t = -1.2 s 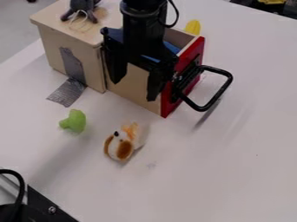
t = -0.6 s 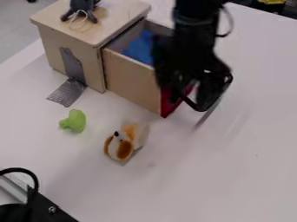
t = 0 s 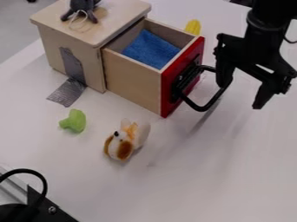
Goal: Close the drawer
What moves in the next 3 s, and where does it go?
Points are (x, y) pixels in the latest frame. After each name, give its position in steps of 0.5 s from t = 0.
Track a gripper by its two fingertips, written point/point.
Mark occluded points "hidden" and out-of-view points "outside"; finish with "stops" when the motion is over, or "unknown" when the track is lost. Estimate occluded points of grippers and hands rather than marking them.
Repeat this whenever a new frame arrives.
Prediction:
wooden drawer with red front: (155, 69) (155, 69) (146, 64) (134, 60) (120, 56) (107, 49) (102, 46)
black robot gripper: (223, 87)/(257, 108) (210, 97)/(241, 116) (199, 98)/(219, 109) (187, 94)/(196, 99) (172, 90)/(181, 94) (157, 85)/(166, 88) (152, 82)/(161, 85)

